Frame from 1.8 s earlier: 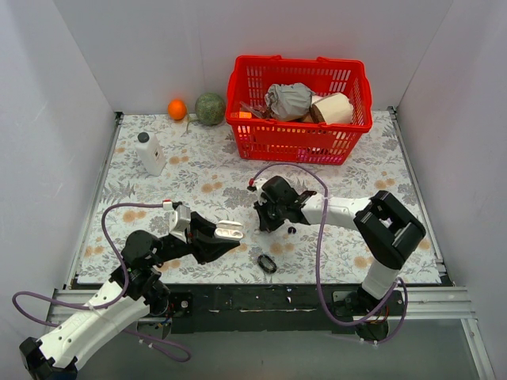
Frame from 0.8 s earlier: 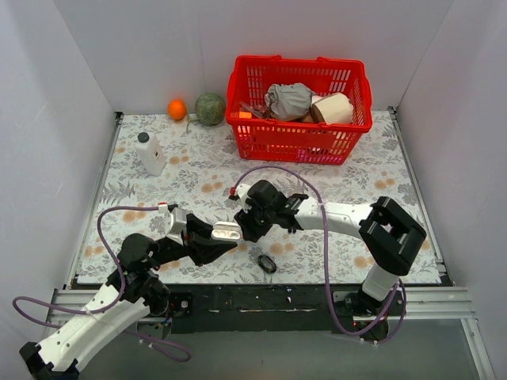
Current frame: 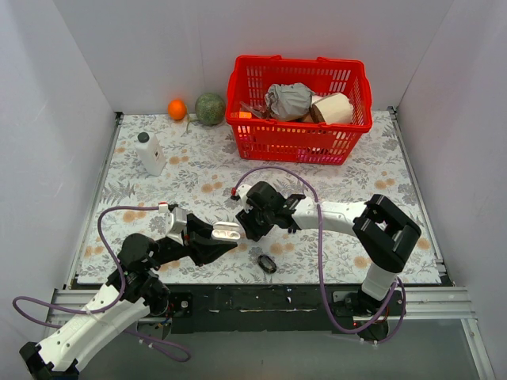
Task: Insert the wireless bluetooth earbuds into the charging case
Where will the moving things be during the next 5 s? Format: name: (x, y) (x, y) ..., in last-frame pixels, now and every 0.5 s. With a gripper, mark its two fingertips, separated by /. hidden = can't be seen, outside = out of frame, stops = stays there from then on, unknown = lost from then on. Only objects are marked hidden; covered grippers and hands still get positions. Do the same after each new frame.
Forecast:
white charging case: (226, 231) (226, 231) (226, 230) (231, 225) (241, 225) (253, 230) (253, 233) (253, 234) (253, 233) (254, 231) (254, 228)
white earbud: hidden hidden hidden hidden (268, 217) (269, 231) (260, 231) (253, 231) (251, 229) (250, 225) (251, 222)
robot's left gripper: (235, 234)/(237, 242) (235, 234)/(237, 242) (235, 234)/(237, 242) (236, 229)/(238, 237) (251, 226)/(252, 234) (263, 236)/(261, 244) (264, 238)/(262, 246) (264, 239)/(261, 247) (263, 239)/(261, 246) (264, 234)/(262, 242) (263, 233)/(262, 241)
robot's right gripper: (247, 237)/(255, 228) (253, 231)/(257, 227) (256, 227)/(256, 227) (267, 204)/(267, 204) (273, 222)/(273, 222) (272, 230)/(272, 230) (260, 229)/(260, 229) (255, 230)/(255, 230) (253, 226)/(253, 226) (252, 224)/(252, 224) (253, 223)/(254, 220)

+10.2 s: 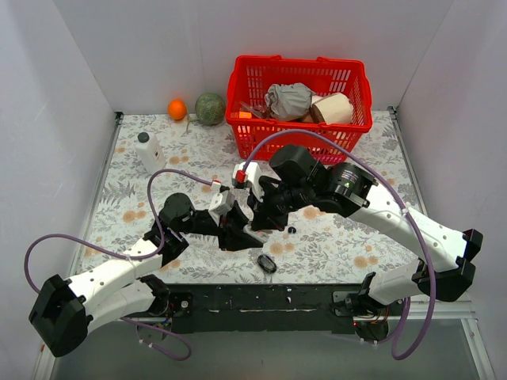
white charging case: (256, 233) (254, 229) (254, 225) (255, 219) (253, 214) (247, 200) hidden hidden (233, 194) stops
robot's left gripper: (265, 236)/(264, 244) (264, 232)/(264, 240) (263, 232)/(262, 240) (262, 223)/(263, 232) (263, 221)/(264, 229) (254, 204)/(258, 208) (238, 201)/(243, 199) (236, 195)/(246, 193) (194, 199)/(219, 189) (234, 229)/(257, 227) (239, 246)/(267, 250)
robot's right gripper: (251, 228)/(251, 228) (249, 227)/(250, 221) (270, 184)/(270, 184) (259, 202)/(259, 202) (255, 212)/(255, 212) (290, 189)/(290, 189) (288, 212)/(288, 212) (288, 212)/(288, 211) (288, 215)/(292, 213) (289, 217)/(300, 212) (293, 217)/(304, 212)

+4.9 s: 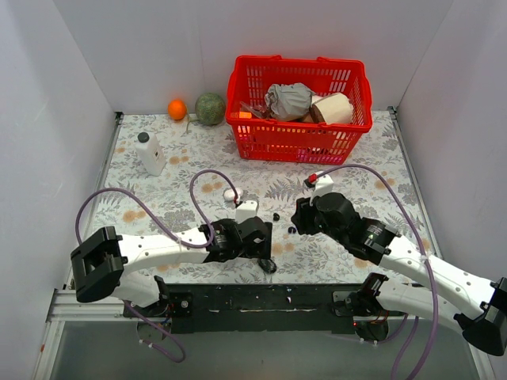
black charging case: (267, 264) hidden hidden hidden hidden hidden hidden (250, 239) (253, 237) (254, 236) (255, 234)
robot's left gripper: (239, 246)/(268, 249) (250, 256)/(276, 269) (256, 255)/(280, 270) (253, 253)/(276, 268) (257, 255)/(279, 271) (258, 256)/(279, 272) (254, 258)/(272, 271) (251, 229)/(268, 243) (250, 224)/(263, 245) (252, 225)/(266, 245) (252, 221)/(267, 241)
robot's right gripper: (292, 218)/(303, 213) (296, 218)/(307, 214) (297, 219)/(308, 215) (298, 219)/(310, 215) (302, 217)/(313, 213) (304, 219)/(315, 215) (304, 219)/(315, 216) (286, 211)/(298, 206) (258, 218)/(269, 208) (252, 227)/(263, 214) (251, 232)/(262, 220)

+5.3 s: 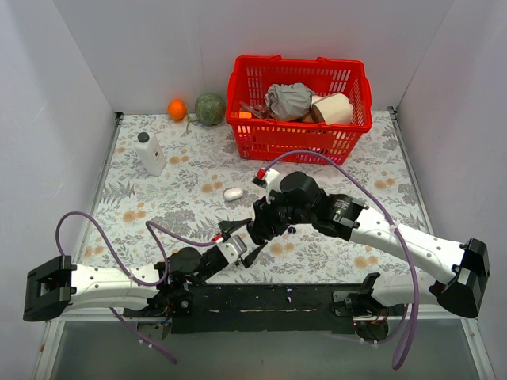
black charging case: (256, 233) (255, 232) (254, 234) (253, 236) (253, 236) (253, 235) (254, 235) (252, 232) (246, 229) (242, 229) (241, 230)
robot's left gripper: (252, 220)/(267, 241) (252, 218)/(267, 239) (250, 217)/(268, 245) (251, 219)/(268, 246) (254, 223)/(267, 244) (254, 223)/(267, 244) (254, 223)/(267, 244) (253, 222)/(267, 243) (242, 218)/(258, 236) stops
robot's right gripper: (251, 231)/(257, 224) (253, 227)/(254, 226) (250, 232)/(252, 229) (249, 233)/(251, 230) (249, 234)/(251, 231) (246, 234)/(253, 226) (249, 230)/(257, 221) (255, 224)/(264, 214) (291, 230)/(302, 225) (295, 230)/(304, 227) (296, 228)/(304, 226)

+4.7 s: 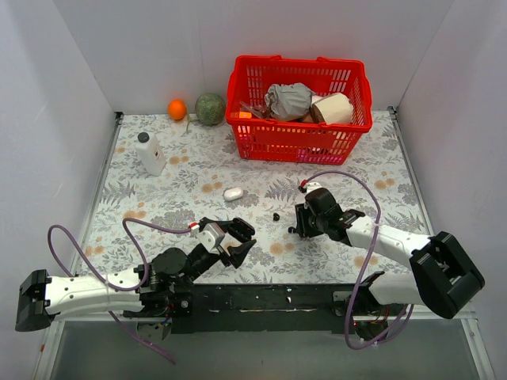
black earbud: (292, 230) (291, 230) (290, 229) (290, 229) (290, 229) (289, 229) (285, 230) (285, 234) stops
robot's right gripper: (297, 230)/(305, 227) (295, 228)/(300, 227) (292, 226)/(300, 224) (292, 223)/(299, 220) (291, 225)/(298, 223) (290, 227)/(296, 226) (287, 227)/(287, 227) (288, 233)/(288, 233) (289, 237)/(293, 237) (294, 236)/(294, 236) (288, 237)/(288, 237)

